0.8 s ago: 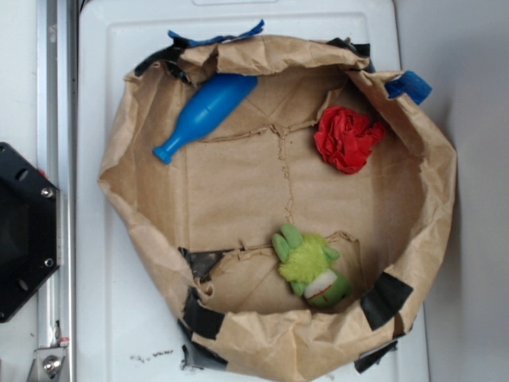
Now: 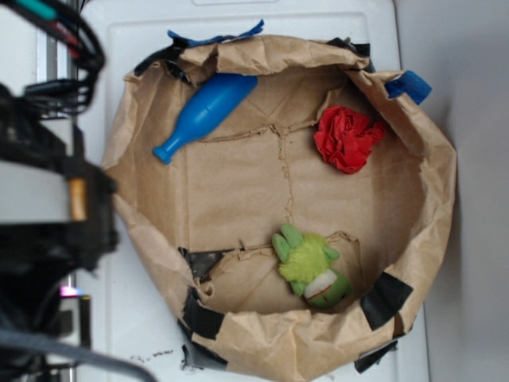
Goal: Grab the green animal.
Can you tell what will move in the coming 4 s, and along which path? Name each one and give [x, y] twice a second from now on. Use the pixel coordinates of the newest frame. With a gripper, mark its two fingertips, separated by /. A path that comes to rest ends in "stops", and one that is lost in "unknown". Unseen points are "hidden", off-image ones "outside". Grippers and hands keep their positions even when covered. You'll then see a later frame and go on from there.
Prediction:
black robot gripper: [68, 163]/[68, 235] [260, 153]/[227, 218] [342, 159]/[298, 223] [359, 167]/[318, 228] [357, 158]/[315, 214] [331, 146]/[288, 193] [336, 218]/[295, 261] [330, 248]/[294, 283] [328, 220]/[295, 249]

